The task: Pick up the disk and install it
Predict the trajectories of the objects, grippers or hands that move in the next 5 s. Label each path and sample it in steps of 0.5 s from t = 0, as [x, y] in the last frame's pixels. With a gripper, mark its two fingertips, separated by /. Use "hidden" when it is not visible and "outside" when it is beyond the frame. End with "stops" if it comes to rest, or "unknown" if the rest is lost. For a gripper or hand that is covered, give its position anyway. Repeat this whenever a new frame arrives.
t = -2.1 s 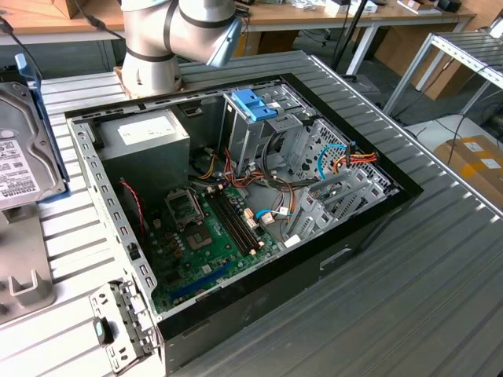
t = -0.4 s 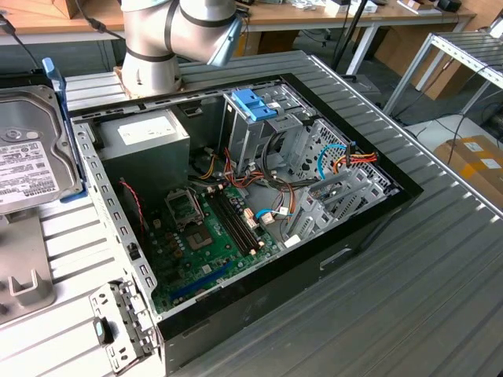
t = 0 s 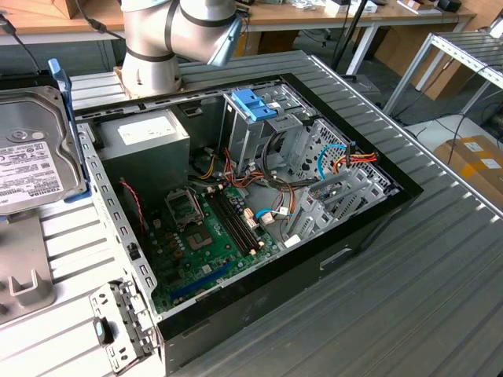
hard disk in blue caddy: [5, 141] [11, 142] [16, 143] [20, 144] [25, 145] [30, 145] [35, 146] [42, 147] [47, 148] [53, 150] [57, 151]
gripper: outside outside outside outside outside outside outside/[1, 161] [5, 136]/[10, 161] [12, 137]/[17, 162] [19, 138]/[24, 163] [24, 138]/[30, 163]

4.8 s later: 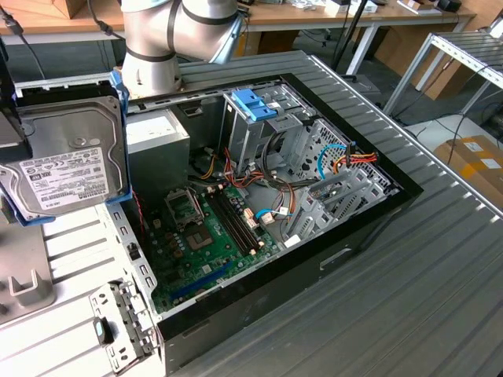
hard disk in blue caddy: [55, 150] [60, 151] [64, 152] [70, 154] [75, 155] [80, 156] [85, 156] [89, 157] [94, 158] [98, 159] [103, 160]
gripper: [22, 138]/[28, 163] [27, 139]/[33, 163] [33, 139]/[39, 164] [38, 140]/[45, 164] [44, 141]/[51, 165] [49, 141]/[55, 166] [54, 142]/[61, 167] [59, 143]/[66, 167] [64, 144]/[72, 168] [69, 146]/[77, 170] [73, 147]/[81, 171]

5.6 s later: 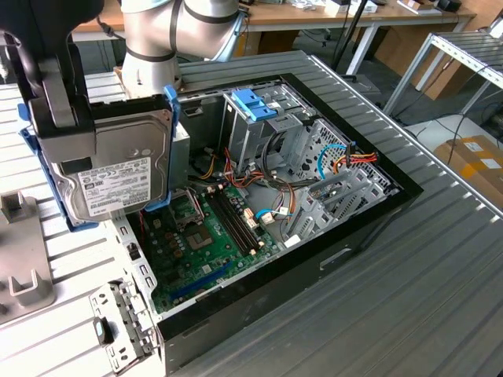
hard disk in blue caddy: [108, 161] [112, 163] [116, 164] [120, 166] [123, 167] [127, 169] [130, 170] [134, 172] [137, 172] [138, 168] [149, 163]
gripper: [79, 148]/[87, 172] [83, 149]/[91, 173] [88, 151]/[96, 175] [91, 152]/[100, 176] [95, 153]/[104, 177] [99, 154]/[108, 178] [103, 155]/[112, 179] [109, 156]/[118, 180] [115, 155]/[125, 178] [115, 149]/[124, 172] [126, 143]/[136, 166]

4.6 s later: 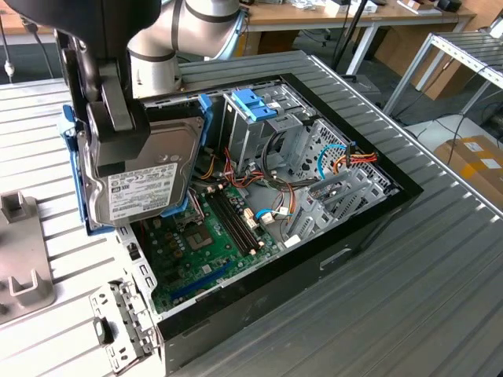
hard disk in blue caddy: [138, 167] [152, 162] [164, 159] [175, 159] [186, 159] [197, 159] [206, 160] [211, 160] [215, 158] stops
gripper: [114, 147]/[124, 171] [129, 142]/[139, 165] [144, 139]/[155, 162] [155, 141]/[166, 164] [170, 141]/[181, 163] [180, 142]/[191, 164] [188, 143]/[200, 165] [194, 143]/[206, 165] [196, 140]/[208, 162] stops

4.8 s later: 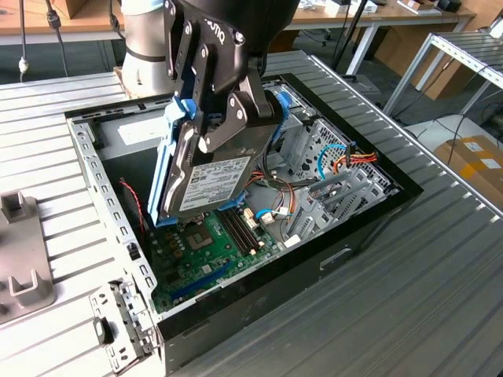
hard disk in blue caddy: [217, 157] [219, 159] [223, 160] [229, 161] [236, 161] [242, 161] [251, 160] [259, 161] [266, 161] [272, 160] [278, 160]
gripper: [197, 139]/[210, 161] [199, 141]/[211, 163] [203, 143]/[216, 166] [210, 144]/[223, 166] [216, 144]/[230, 166] [225, 144]/[238, 166] [234, 144]/[247, 166] [240, 144]/[254, 165] [248, 143]/[261, 165] [253, 143]/[267, 164] [260, 143]/[275, 164]

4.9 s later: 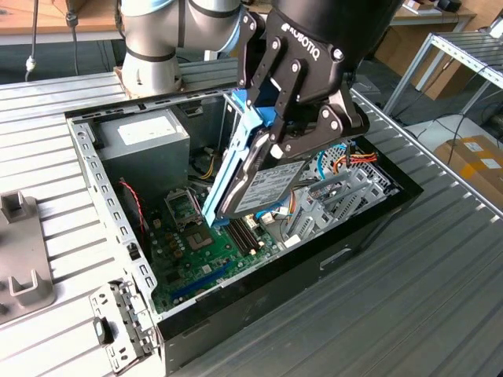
hard disk in blue caddy: [277, 160] [282, 160] [287, 160] [295, 160] [302, 161] [308, 161] [313, 161] [319, 161] [325, 160] [331, 160] [338, 159]
gripper: [259, 143]/[273, 164] [264, 143]/[278, 164] [270, 143]/[284, 164] [276, 143]/[291, 164] [282, 144]/[297, 164] [289, 144]/[304, 164] [295, 144]/[310, 164] [301, 144]/[316, 164] [306, 144]/[321, 164] [311, 144]/[326, 164] [318, 142]/[333, 162]

